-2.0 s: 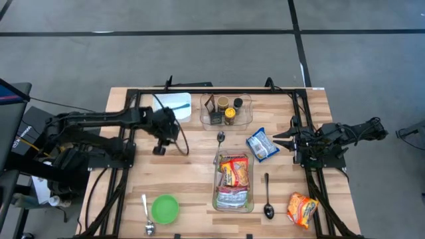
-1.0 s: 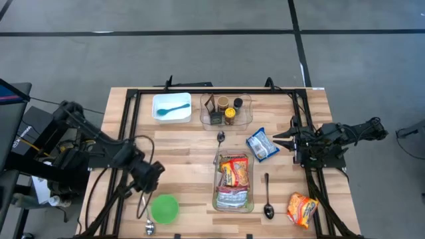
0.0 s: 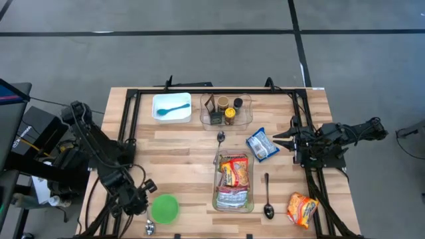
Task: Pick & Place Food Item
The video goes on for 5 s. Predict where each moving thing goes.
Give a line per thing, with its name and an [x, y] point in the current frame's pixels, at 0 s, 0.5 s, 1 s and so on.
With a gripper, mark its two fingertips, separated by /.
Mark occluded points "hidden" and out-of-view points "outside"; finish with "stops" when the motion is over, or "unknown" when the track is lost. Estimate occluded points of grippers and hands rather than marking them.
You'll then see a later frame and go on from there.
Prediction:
robot's left gripper: [141, 206]/[138, 209] [141, 210]/[138, 211] [143, 215]/[139, 216] [146, 217]/[143, 219] stops

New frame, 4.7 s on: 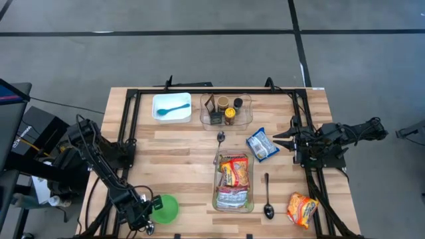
silver metal spoon: [147, 216] [147, 216] [147, 216] [147, 216] [147, 216] [145, 215] [146, 210] [159, 197] [170, 184] [176, 174] [180, 164]
robot's left gripper: [147, 216]/[145, 217] [146, 217]/[145, 217] [146, 217]/[145, 217] [146, 217]/[145, 217] [146, 217]/[145, 217] [145, 216]/[144, 216] [143, 215]/[142, 215] [155, 205]/[154, 206] [177, 186]/[176, 186] [184, 172]/[184, 172] [186, 165]/[186, 166]

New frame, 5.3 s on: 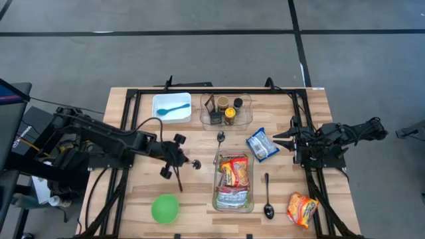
silver metal spoon: [182, 160] [185, 146] [185, 138] [183, 119] [177, 108] [172, 104] [171, 105] [171, 108] stops
robot's left gripper: [188, 160]/[188, 160] [191, 146]/[191, 147] [191, 138]/[191, 139] [189, 121]/[189, 121] [180, 107]/[180, 107] [175, 103]/[175, 104] [174, 106]/[174, 106] [173, 108]/[173, 109] [173, 108]/[174, 109] stops

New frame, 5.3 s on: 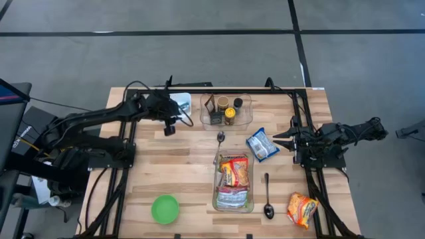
robot's left gripper: [181, 114]/[182, 118] [186, 129]/[185, 133] [189, 132]/[189, 136] [191, 131]/[191, 133] [192, 131]/[192, 131] [196, 127]/[196, 127] [199, 121]/[199, 121] stops
robot's right gripper: [273, 140]/[273, 137] [273, 140]/[273, 137] [273, 140]/[273, 137] [273, 140]/[273, 137] [273, 140]/[273, 137] [273, 140]/[273, 137] [273, 140]/[273, 137] [276, 135]/[276, 131] [280, 115]/[281, 113] [286, 116]/[287, 114] [277, 127]/[279, 124]

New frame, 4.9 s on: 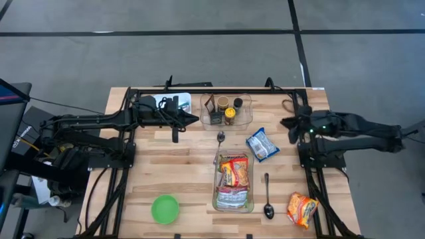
robot's right gripper: [281, 120]/[283, 118] [264, 132]/[265, 129] [261, 126]/[262, 124] [265, 123]/[266, 121] [264, 128]/[266, 126] [262, 126]/[263, 124] [260, 132]/[262, 126] [260, 133]/[262, 128] [260, 132]/[261, 130] [261, 131]/[261, 131] [263, 126]/[263, 126]

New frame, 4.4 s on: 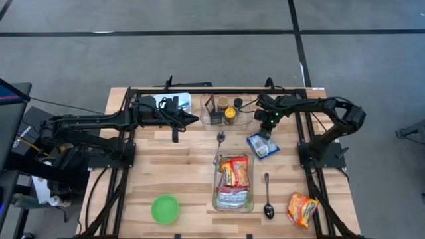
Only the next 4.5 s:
blue noodle packet: [263, 144] [263, 139] [263, 134] [263, 137] [262, 150] [261, 163] [258, 179] [249, 192] [245, 194] [240, 192]
robot's right gripper: [261, 131]/[261, 131] [262, 127]/[262, 127] [265, 123]/[265, 123] [266, 124]/[266, 124] [262, 129]/[262, 129] [264, 148]/[264, 148] [262, 172]/[262, 172] [253, 187]/[253, 187] [249, 191]/[249, 191] [240, 183]/[240, 183]

